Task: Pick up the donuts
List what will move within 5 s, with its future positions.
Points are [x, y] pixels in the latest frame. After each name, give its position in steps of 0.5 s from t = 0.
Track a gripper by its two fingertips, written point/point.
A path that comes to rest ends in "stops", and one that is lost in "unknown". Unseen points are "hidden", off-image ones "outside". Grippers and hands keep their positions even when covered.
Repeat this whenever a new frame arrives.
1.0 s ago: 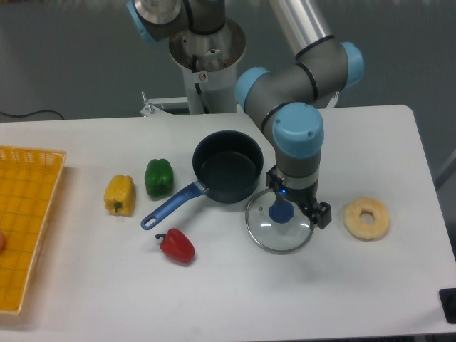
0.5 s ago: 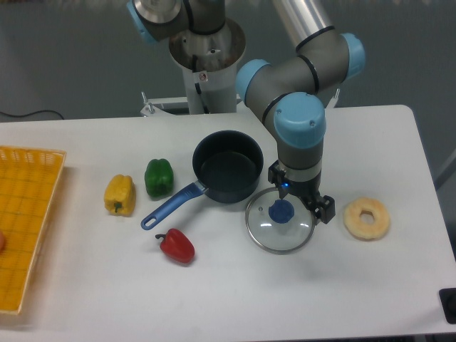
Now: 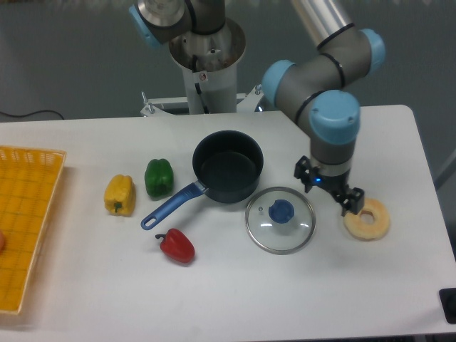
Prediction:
gripper: [345, 212]/[311, 191] [371, 212]/[335, 194] [390, 208]/[353, 192] [400, 218]/[363, 203] [408, 227]/[371, 212] [408, 230]/[371, 214] [403, 240]/[366, 223] [410, 213]/[372, 201] [409, 208]/[371, 199] [413, 205]/[374, 202] [417, 206]/[377, 207]

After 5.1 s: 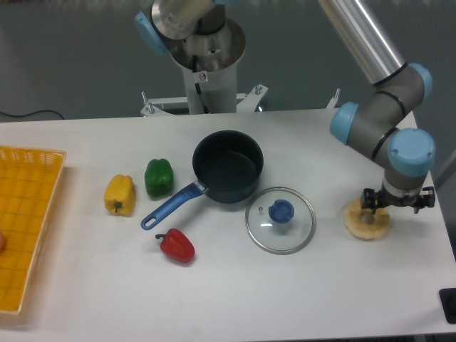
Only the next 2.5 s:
pale glazed donut: [366, 219] [366, 219] [366, 219] [364, 220] [363, 219] [354, 207]
gripper: [415, 207]/[376, 209] [400, 213]/[363, 216] [396, 214]/[365, 216] [387, 216]/[370, 216] [382, 216]/[372, 216] [378, 206]/[367, 203]

